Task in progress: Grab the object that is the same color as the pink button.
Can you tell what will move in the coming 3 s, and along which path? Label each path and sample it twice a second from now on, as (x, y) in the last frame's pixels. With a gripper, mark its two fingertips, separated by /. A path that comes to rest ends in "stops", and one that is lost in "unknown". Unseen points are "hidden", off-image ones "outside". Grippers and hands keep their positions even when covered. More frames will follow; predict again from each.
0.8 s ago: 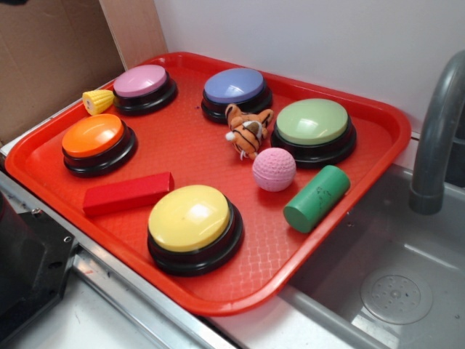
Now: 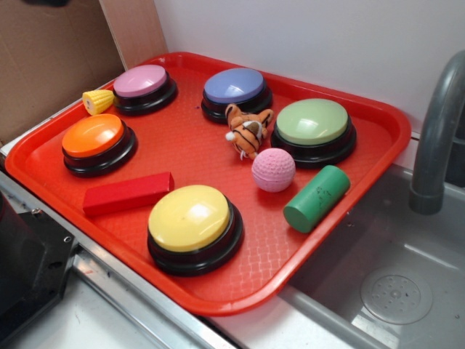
pink dimpled ball: (274, 170) (274, 170) (274, 170) (275, 172) (279, 173) (279, 173) (255, 161)
robot's right gripper: (19, 4)/(63, 11) (128, 49)/(182, 50) (220, 127)/(275, 127) (245, 165)/(298, 167) (257, 181)/(308, 184) (267, 178)/(303, 178) (254, 162)/(284, 162)

